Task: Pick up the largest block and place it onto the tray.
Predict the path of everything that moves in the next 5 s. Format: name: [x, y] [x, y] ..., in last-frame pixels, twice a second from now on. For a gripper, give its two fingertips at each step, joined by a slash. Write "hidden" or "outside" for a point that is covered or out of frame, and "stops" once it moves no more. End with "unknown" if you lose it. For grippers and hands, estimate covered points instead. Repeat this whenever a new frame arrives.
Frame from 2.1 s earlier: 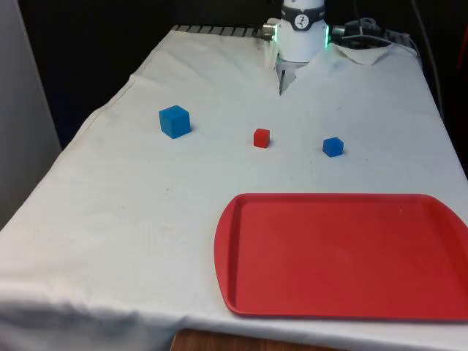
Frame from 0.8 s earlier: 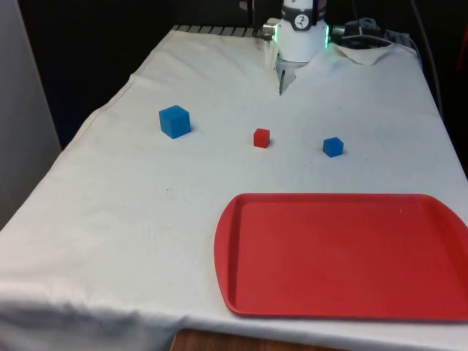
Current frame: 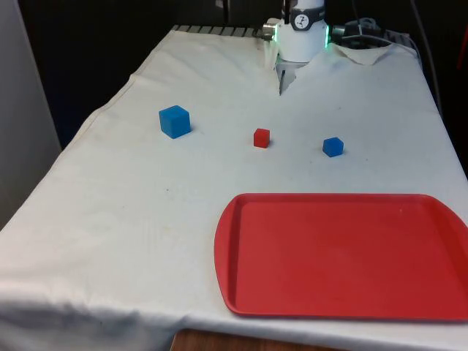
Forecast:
black two-finger gripper: [226, 24]/[287, 24] [213, 34]/[269, 35] [198, 46]/[251, 46] [186, 51]/[236, 52] [176, 57]/[224, 58] [170, 64]/[216, 67] [161, 71]/[206, 75] [158, 84]/[200, 91] [157, 99]/[197, 108] [160, 109]/[195, 120] [164, 114]/[187, 126]

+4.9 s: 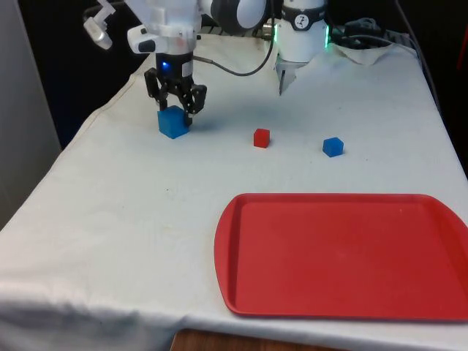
large blue block: [173, 122] [171, 122] [171, 118] [175, 113] [183, 111] [191, 115] [199, 118] [205, 124] [217, 136] [236, 150] [257, 179]
black two-finger gripper: [164, 115]/[187, 126] [163, 113]/[185, 125] [165, 108]/[186, 121] [169, 103]/[191, 117] [176, 100]/[200, 113] [183, 104]/[208, 117] [190, 109]/[217, 121] [195, 114]/[224, 127] [206, 125]/[238, 139] [223, 140]/[257, 153] [243, 170]/[277, 182]

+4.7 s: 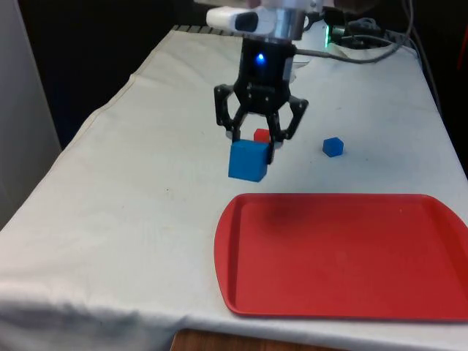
large blue block: [249, 161] [263, 192] [274, 216] [284, 224] [300, 224] [318, 224] [336, 223] [340, 226] stops
black two-finger gripper: [235, 150]/[269, 164] [248, 184]/[283, 194] [258, 209]/[294, 217] [267, 218]/[304, 224] [282, 218]/[319, 224] [300, 218]/[337, 223] [318, 218]/[355, 222] [315, 219]/[362, 223] [310, 215]/[368, 220] [313, 196]/[377, 200] [320, 168]/[388, 170]

